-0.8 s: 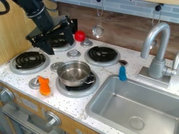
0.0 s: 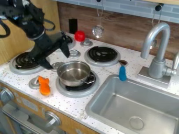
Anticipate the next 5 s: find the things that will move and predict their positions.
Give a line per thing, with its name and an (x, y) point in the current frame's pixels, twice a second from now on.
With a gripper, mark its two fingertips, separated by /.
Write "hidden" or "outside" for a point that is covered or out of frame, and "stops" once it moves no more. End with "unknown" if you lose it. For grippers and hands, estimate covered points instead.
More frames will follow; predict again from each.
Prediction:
small steel pot: (74, 74) (74, 74) (74, 74) (73, 74) (71, 70) (68, 59) (64, 48) (59, 40) (48, 43) (36, 46) (29, 51)
black robot gripper: (51, 69)/(68, 57) (47, 75)/(62, 64) (48, 80)/(62, 69) (50, 82)/(63, 74) (53, 76)/(60, 71) (52, 65)/(57, 62) (50, 55)/(54, 52) (47, 47)/(50, 45) (36, 49)/(39, 47) (26, 51)/(28, 49) (19, 56)/(21, 54)

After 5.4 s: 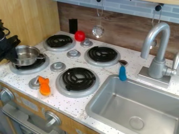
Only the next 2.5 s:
black robot gripper: (14, 62)/(17, 59) (12, 64)/(18, 58) (9, 66)/(20, 56) (6, 54)/(19, 42) (4, 32)/(17, 19) (4, 32)/(18, 19)

